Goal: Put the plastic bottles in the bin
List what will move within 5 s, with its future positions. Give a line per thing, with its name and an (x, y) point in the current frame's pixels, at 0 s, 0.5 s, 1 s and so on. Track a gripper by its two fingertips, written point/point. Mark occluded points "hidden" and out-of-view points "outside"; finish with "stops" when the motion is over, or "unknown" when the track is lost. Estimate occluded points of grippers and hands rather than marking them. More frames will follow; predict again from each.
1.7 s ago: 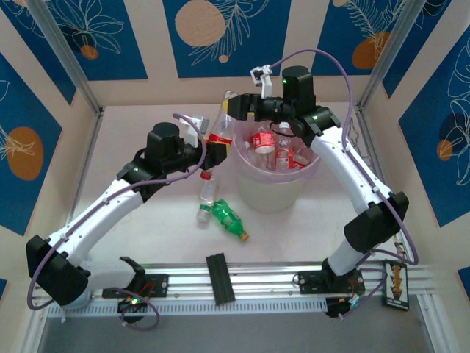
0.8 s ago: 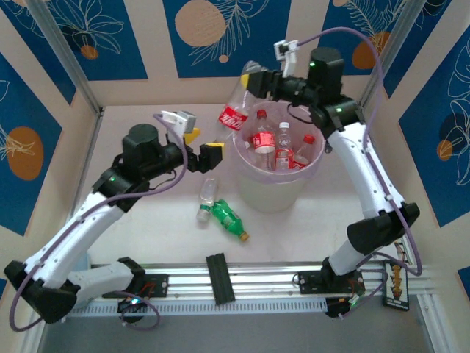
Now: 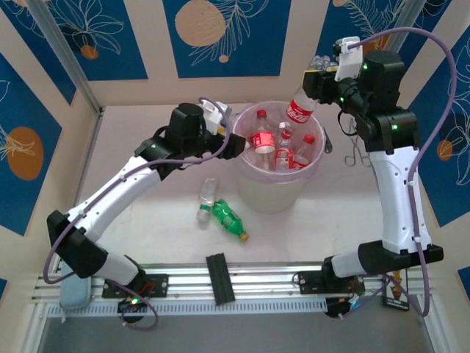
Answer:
large Coca-Cola bottle: (304, 98) (307, 116) (300, 136) (295, 140) (295, 140) (295, 141) (296, 142) (291, 142) (286, 141) stops
robot's left gripper: (224, 130)/(244, 140) (227, 133)/(246, 141) (229, 134)/(247, 142) (230, 134)/(248, 142) stops
robot's right gripper: (309, 74)/(327, 71) (309, 88)/(328, 84) (291, 114)/(307, 109) (283, 117)/(297, 113) (277, 118)/(299, 111) (290, 117)/(310, 111) (284, 116)/(301, 110) (268, 118)/(283, 113) (259, 124)/(279, 118) (272, 115)/(294, 107) (272, 125)/(286, 120)

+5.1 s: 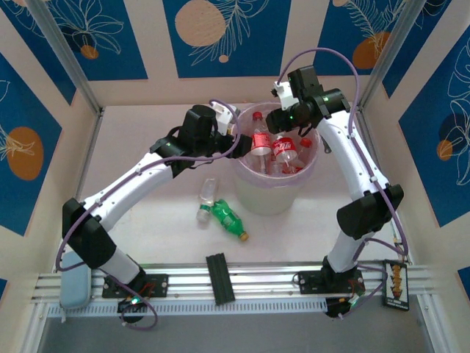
clear bottle with green band: (207, 199) (207, 199) (207, 199) (207, 199) (207, 199) (206, 199) (204, 197) (203, 196) (199, 188) (196, 169) (196, 138)
robot's left gripper: (233, 134)/(251, 141) (240, 131)/(257, 137) (228, 121)/(252, 134) (187, 169)/(212, 175) (191, 196)/(215, 197) (197, 196)/(216, 197) (195, 187)/(212, 187) (187, 189)/(211, 189) (189, 200)/(205, 199) (186, 165)/(199, 166) (195, 142)/(206, 147)
robot's right gripper: (272, 126)/(286, 121) (277, 115)/(297, 109) (282, 111)/(305, 107) (274, 107)/(300, 103) (274, 111)/(300, 107) (275, 110)/(301, 107) (277, 112)/(302, 108) (279, 113)/(305, 109) (279, 112)/(305, 109) (259, 116)/(283, 109) (210, 124)/(228, 116)

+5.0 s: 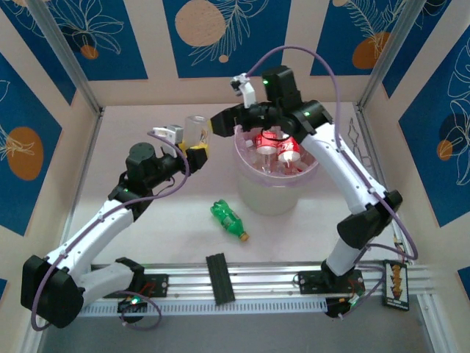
clear bottle with green band: (196, 138) (197, 136) (200, 128) (226, 95) (262, 101) (265, 128) (257, 140) (254, 138) (254, 143) (253, 146) (253, 147)
robot's left gripper: (195, 142)/(206, 147) (199, 139)/(210, 144) (195, 137)/(213, 145) (187, 131)/(202, 138) (225, 129)/(235, 132) (234, 130)/(241, 132) stops
robot's right gripper: (210, 125)/(228, 116) (188, 130)/(202, 124) (189, 126)/(201, 121) (215, 79)/(227, 75) (268, 79)/(284, 76) (259, 111)/(273, 112) (243, 128)/(257, 129) (250, 117)/(270, 115) (250, 117)/(262, 113) (246, 129)/(257, 126) (260, 107)/(277, 103)

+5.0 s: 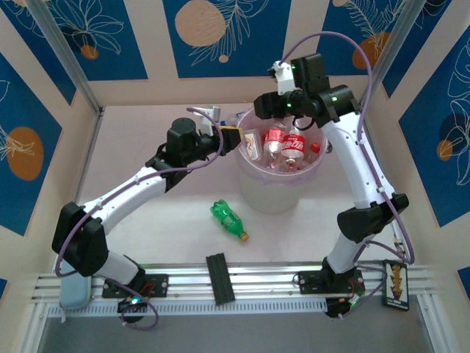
large Coca-Cola bottle: (295, 140) (293, 140) (282, 138) (281, 138) (287, 137) (295, 139) stops
robot's left gripper: (235, 130)/(242, 132) (235, 130)/(242, 132) (235, 131)/(243, 132) (235, 131)/(243, 132) (235, 130)/(243, 132) (236, 131)/(244, 133) (236, 130)/(243, 132) (235, 130)/(243, 132) (213, 126)/(235, 131) (200, 195)/(221, 186) (212, 215)/(233, 203)
robot's right gripper: (259, 107)/(276, 103) (290, 119)/(307, 119) (267, 125)/(282, 123) (258, 129)/(277, 126) (275, 126)/(292, 124) (292, 125)/(314, 122) (294, 128)/(309, 127) (291, 125)/(307, 123) (290, 115)/(309, 113) (287, 115)/(311, 114) (291, 119)/(317, 117)

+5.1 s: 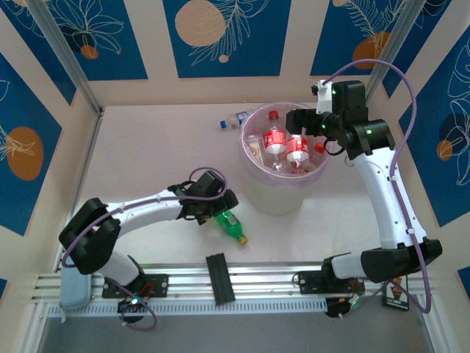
green bottle: (228, 221) (229, 222) (229, 222) (205, 185) (201, 147) (206, 135) (207, 133) (216, 117) (284, 115) (319, 130) (320, 136)
robot's left gripper: (212, 215)/(233, 204) (214, 220)/(231, 209) (218, 217)/(230, 209) (192, 180)/(202, 171) (184, 134)/(193, 127) (195, 126)/(201, 118) (196, 125)/(202, 117) (177, 123)/(186, 110) (211, 127)/(229, 122) (224, 133)/(241, 131) (224, 134)/(241, 131)
robot's right gripper: (292, 119)/(318, 118) (292, 120)/(318, 118) (292, 122)/(318, 120) (268, 127)/(291, 119) (213, 155)/(231, 142) (203, 145)/(220, 135) (202, 140)/(214, 134) (209, 126)/(221, 122) (288, 107)/(304, 107) (313, 132)/(330, 134) (307, 129)/(331, 130)

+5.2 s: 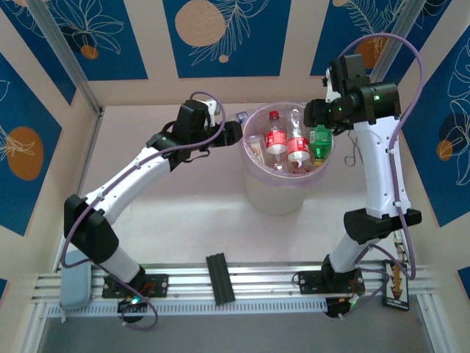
green bottle: (320, 138) (317, 146) (315, 149) (317, 152) (318, 155) stops
robot's left gripper: (224, 133)/(241, 131) (224, 133)/(241, 131) (225, 133)/(241, 131) (225, 133)/(241, 130) (224, 133)/(241, 130) (216, 117)/(239, 117) (208, 109)/(229, 115) (222, 108)/(240, 115) (225, 115)/(242, 119) (228, 121)/(240, 122) (228, 123)/(238, 124)
robot's right gripper: (313, 119)/(335, 120) (313, 129)/(325, 129) (309, 131)/(323, 131) (296, 124)/(312, 123) (292, 127)/(307, 126) (303, 113)/(321, 114) (308, 118)/(325, 121) (305, 125)/(322, 127) (309, 128)/(326, 131) stops

